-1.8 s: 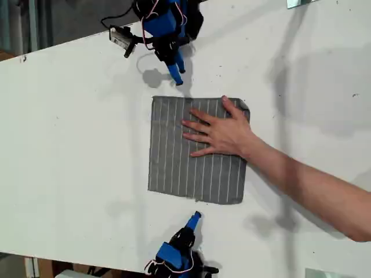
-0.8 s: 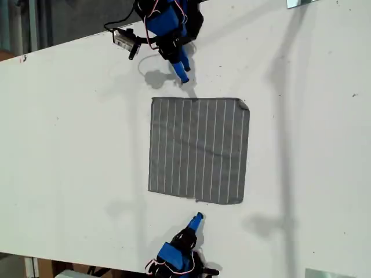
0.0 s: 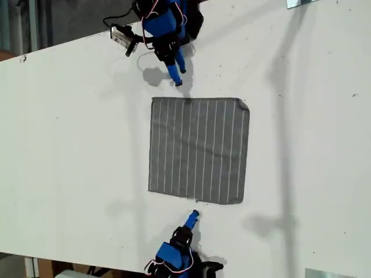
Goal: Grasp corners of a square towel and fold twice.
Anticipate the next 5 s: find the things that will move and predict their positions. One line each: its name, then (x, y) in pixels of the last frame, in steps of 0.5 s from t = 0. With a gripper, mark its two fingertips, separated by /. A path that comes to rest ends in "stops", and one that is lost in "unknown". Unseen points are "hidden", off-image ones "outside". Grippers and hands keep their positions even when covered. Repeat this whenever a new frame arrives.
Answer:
left gripper: (179, 85)/(183, 72) (187, 93)/(189, 84) (229, 113)/(221, 107) (246, 111)/(235, 105) (254, 112)/(241, 103) (251, 116)/(238, 103) (245, 109)/(240, 105) (244, 108)/(241, 105) (245, 107)/(242, 104) stops
right gripper: (196, 212)/(197, 217) (182, 202)/(191, 217) (173, 201)/(183, 216) (174, 204)/(182, 217) (184, 208)/(190, 223) (209, 212)/(212, 236) (222, 210)/(223, 233) (234, 191)/(232, 214) (238, 181)/(236, 205) (237, 185)/(236, 200) (235, 191)/(235, 195)

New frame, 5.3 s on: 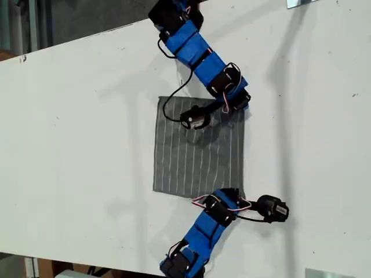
grey striped towel: (200, 148) (197, 153) (190, 153) (183, 152) (179, 152) (179, 152) (180, 153) (181, 154) (182, 154) (182, 155) (183, 157)
left gripper: (247, 107)/(244, 105) (226, 110)/(224, 108) (202, 112)/(200, 110) (177, 115)/(176, 111) (168, 116)/(168, 112) (172, 114)/(172, 111) (183, 113)/(182, 110) (192, 114)/(190, 108) (190, 112)/(184, 96) (185, 110)/(180, 92) (187, 117)/(183, 102)
right gripper: (237, 194)/(236, 197) (222, 192)/(221, 195) (201, 192)/(200, 196) (178, 194)/(178, 197) (170, 193)/(170, 196) (171, 193)/(172, 197) (180, 194)/(180, 198) (187, 192)/(187, 201) (184, 185)/(185, 209) (178, 193)/(180, 217) (181, 194)/(183, 218)

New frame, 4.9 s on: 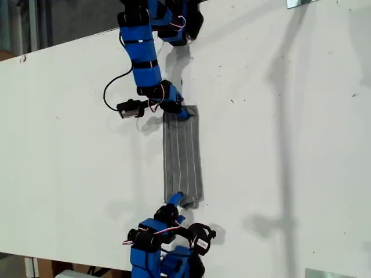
grey striped towel: (183, 157) (182, 159) (174, 136) (169, 116) (166, 115) (165, 120) (165, 125) (168, 131) (170, 136) stops
left gripper: (187, 117)/(183, 100) (185, 120)/(184, 115) (179, 98)/(179, 94) (171, 78)/(171, 73) (164, 86)/(165, 81) (158, 100)/(158, 95) (154, 111)/(154, 105) (153, 116)/(152, 107) (153, 121)/(151, 108) (164, 129)/(161, 116) (179, 142)/(174, 128)
right gripper: (181, 193)/(183, 218) (182, 196)/(184, 219) (187, 198)/(190, 222) (190, 205)/(196, 226) (191, 207)/(197, 226) (192, 207)/(198, 226) (192, 207)/(199, 225) stops

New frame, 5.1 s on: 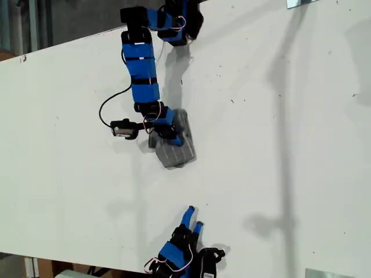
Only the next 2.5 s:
left gripper: (181, 144)/(175, 129) (179, 142)/(174, 128) (167, 114)/(166, 103) (165, 88)/(166, 79) (174, 79)/(176, 71) (188, 76)/(189, 68)
right gripper: (192, 207)/(200, 223) (192, 207)/(200, 223) (191, 207)/(199, 222) (189, 206)/(196, 219) stops

